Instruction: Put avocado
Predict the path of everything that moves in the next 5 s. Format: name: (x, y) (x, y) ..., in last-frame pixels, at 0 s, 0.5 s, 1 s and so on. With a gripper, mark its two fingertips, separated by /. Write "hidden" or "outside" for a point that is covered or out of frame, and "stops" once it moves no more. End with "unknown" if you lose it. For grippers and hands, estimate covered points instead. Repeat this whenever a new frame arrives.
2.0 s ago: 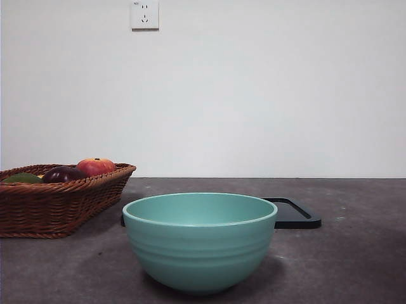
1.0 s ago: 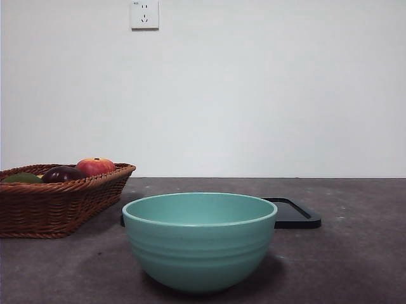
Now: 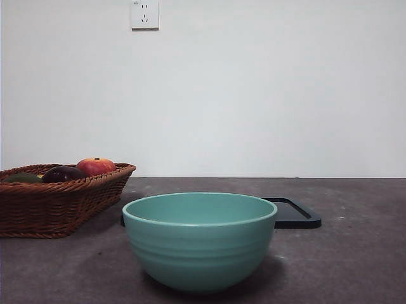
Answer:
green avocado: (21, 189) (21, 189) (21, 189) (21, 189) (21, 189) (20, 188) (23, 145) (98, 67) (179, 144) (190, 219) (192, 231)
left gripper: outside outside outside (49, 106)/(0, 111) (54, 156)/(0, 159) (43, 194)/(0, 192) (48, 156)/(3, 153) (132, 77)/(76, 83) (215, 160)/(155, 161) (226, 236)/(164, 230) (215, 184)/(148, 186)

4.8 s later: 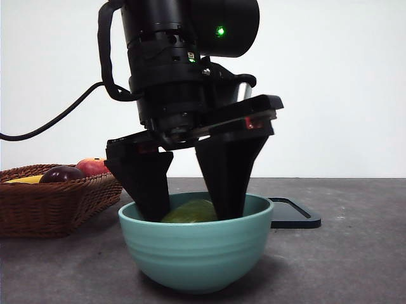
green avocado: (192, 231) (193, 232) (193, 232) (193, 232) (193, 232) (193, 232) (197, 232) (208, 177) (215, 189) stops
teal bowl: (196, 241) (198, 242) (199, 243) (199, 243) (199, 243) (199, 243) (202, 243) (215, 184) (218, 193) stops
left gripper: (231, 237)/(160, 236) (187, 92)/(127, 101) (159, 0)/(107, 16) outside outside outside outside outside outside outside outside
right gripper: outside outside outside outside (255, 97)/(320, 130) (247, 209)/(301, 215) (256, 231)/(277, 230) (261, 174)/(268, 172) (252, 186)/(256, 187) (251, 128)/(301, 125) (303, 28)/(367, 28)

